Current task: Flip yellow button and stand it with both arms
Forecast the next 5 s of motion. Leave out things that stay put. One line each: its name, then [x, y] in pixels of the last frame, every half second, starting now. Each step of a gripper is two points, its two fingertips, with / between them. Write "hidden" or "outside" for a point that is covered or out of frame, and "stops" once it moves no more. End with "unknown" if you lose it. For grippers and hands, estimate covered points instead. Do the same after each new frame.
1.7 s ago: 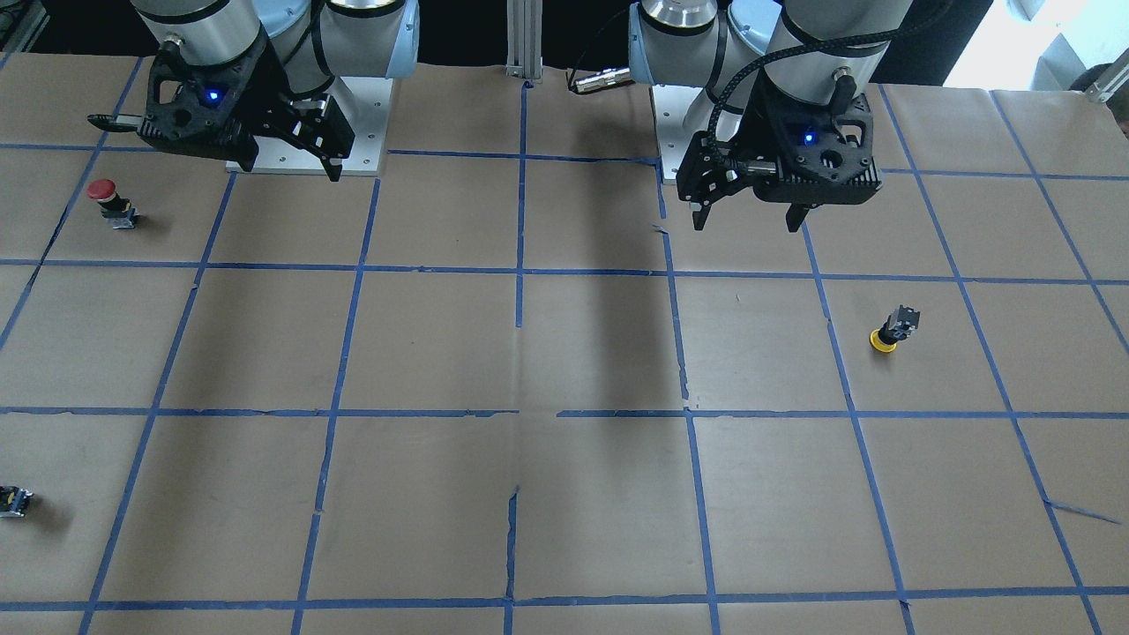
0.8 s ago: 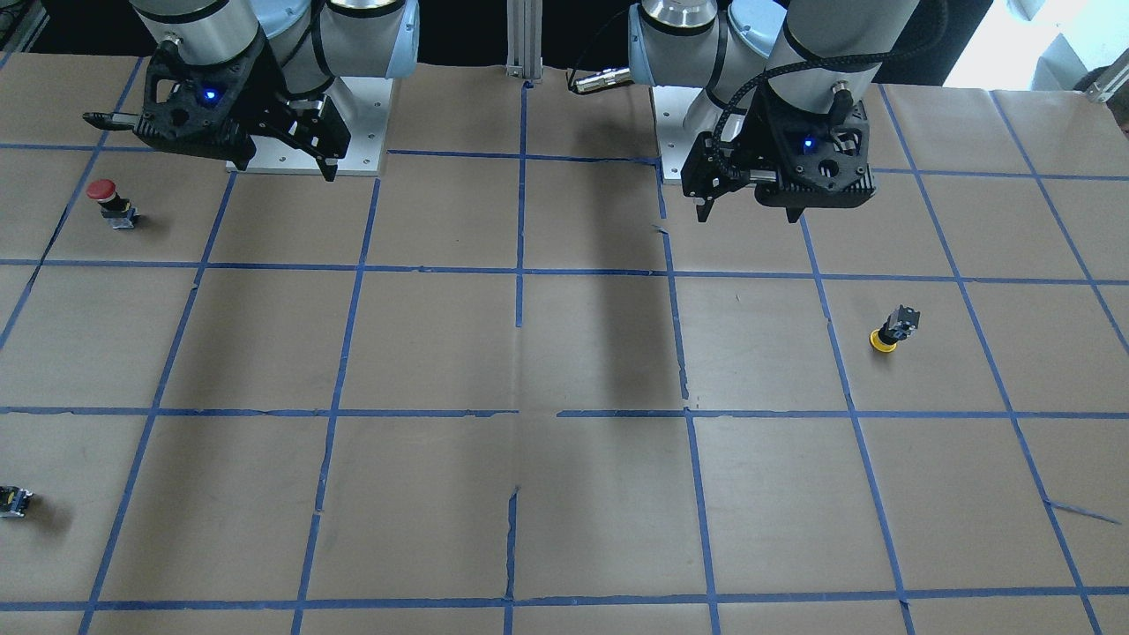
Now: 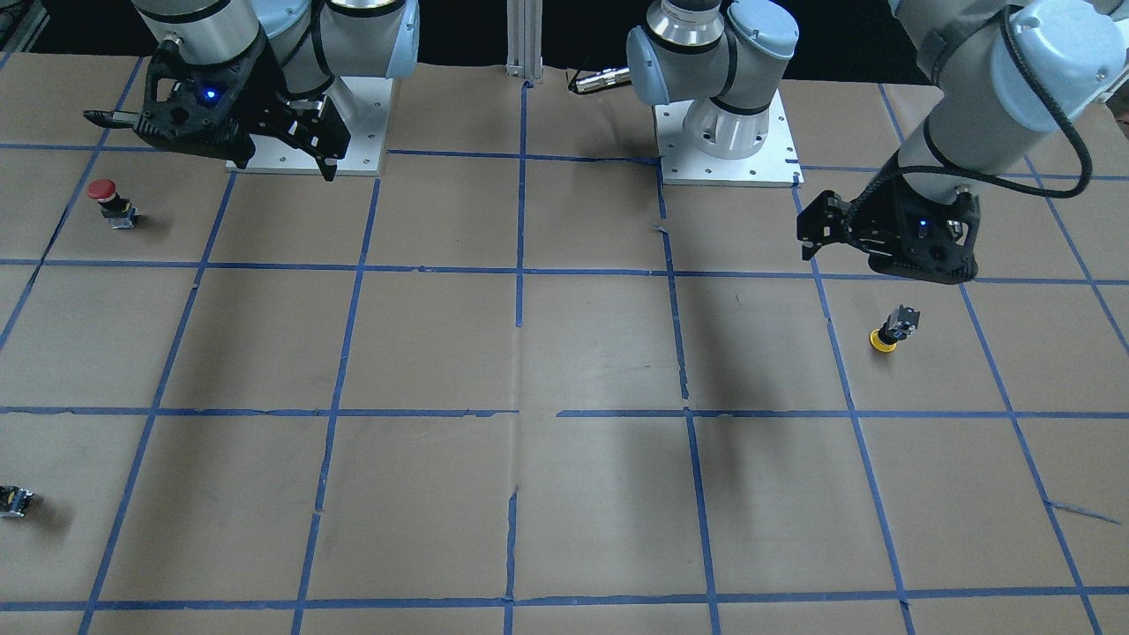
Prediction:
yellow button: [896, 328] [896, 328] [896, 328] [896, 328] [896, 328] [867, 324] [832, 318] [714, 244] [601, 171] [564, 143] [526, 116]
robot's left gripper: [892, 271]/[820, 258] [939, 306]/[873, 287] [942, 326]/[886, 300] [932, 336]/[880, 310] [918, 334]/[885, 318] [912, 333]/[892, 323] [868, 326]/[850, 313] [734, 252]/[724, 234] [586, 166]/[583, 142] [526, 122]/[524, 92] [510, 109]/[509, 77]
robot's right gripper: [328, 174]/[250, 164] [328, 174]/[250, 163] [327, 176]/[249, 165] [327, 177]/[249, 166] [328, 178]/[250, 168] [328, 180]/[250, 169] [327, 182]/[249, 171] [307, 213]/[239, 195] [343, 236]/[306, 208] [372, 194]/[356, 166] [409, 147]/[403, 119]

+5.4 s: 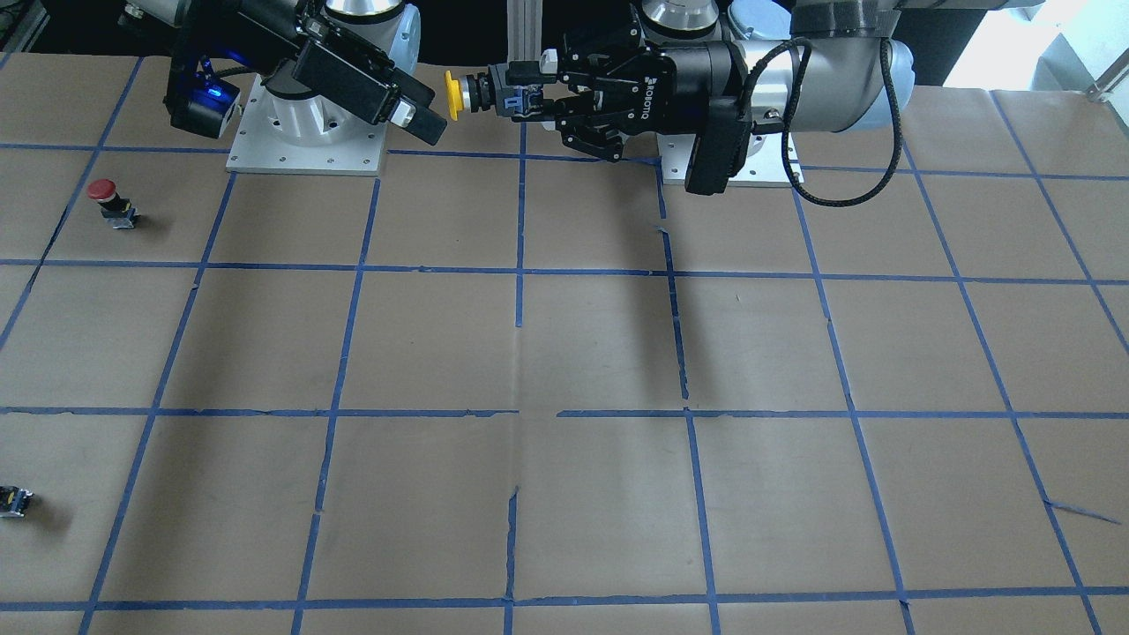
yellow button: [494, 92] [494, 92] [494, 93] [494, 94] [486, 99] [408, 139] [329, 179] [245, 218] [149, 255] [60, 291] [58, 305]
robot's left gripper: [510, 109]/[509, 77] [510, 109]/[509, 77] [509, 109]/[508, 77] [507, 107]/[506, 75] [506, 109]/[504, 68] [523, 127]/[520, 41] [563, 165]/[536, 97] [647, 237]/[593, 197] [728, 246]/[655, 232] [779, 229]/[697, 226] [805, 237]/[721, 238]
robot's right gripper: [440, 129]/[432, 101] [448, 122]/[440, 91] [456, 120]/[450, 95] [459, 118]/[455, 102] [458, 119]/[454, 103] [444, 132]/[441, 115] [354, 186]/[349, 171] [216, 226]/[198, 218] [110, 266]/[79, 267] [71, 288]/[37, 295] [51, 313]/[19, 323]

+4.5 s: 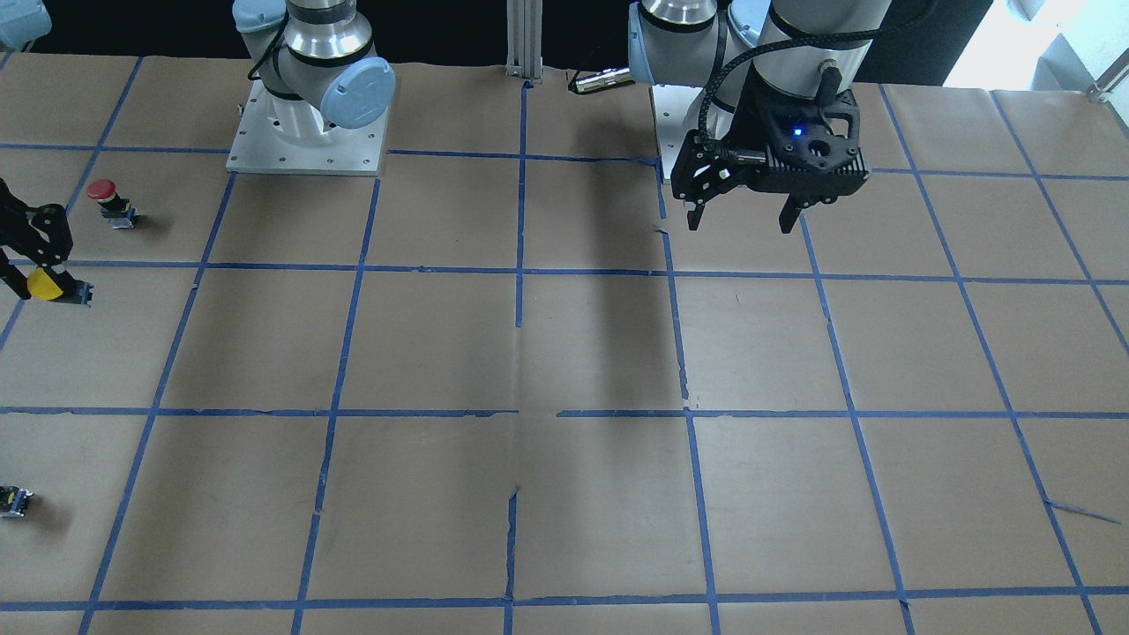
yellow button: [60, 289] [58, 304] [56, 319] [55, 334] [60, 336] [65, 336] stops
robot's left gripper: [776, 227]/[693, 224] [804, 237]/[720, 238] [800, 222]/[717, 222] [803, 186]/[718, 185] [825, 216]/[734, 210] [835, 251]/[742, 246] [823, 220]/[734, 214] [822, 211]/[736, 205] [824, 202]/[738, 198] [826, 205]/[739, 200] [832, 217]/[743, 208]
robot's right gripper: [71, 286]/[37, 292] [52, 312]/[20, 321] [58, 327]/[26, 336] [64, 328]/[33, 337] [70, 330]/[40, 339] [74, 329]/[45, 339] [83, 324]/[40, 338] [62, 304]/outside [23, 278]/outside [124, 252]/[49, 242] [293, 213]/[210, 201]

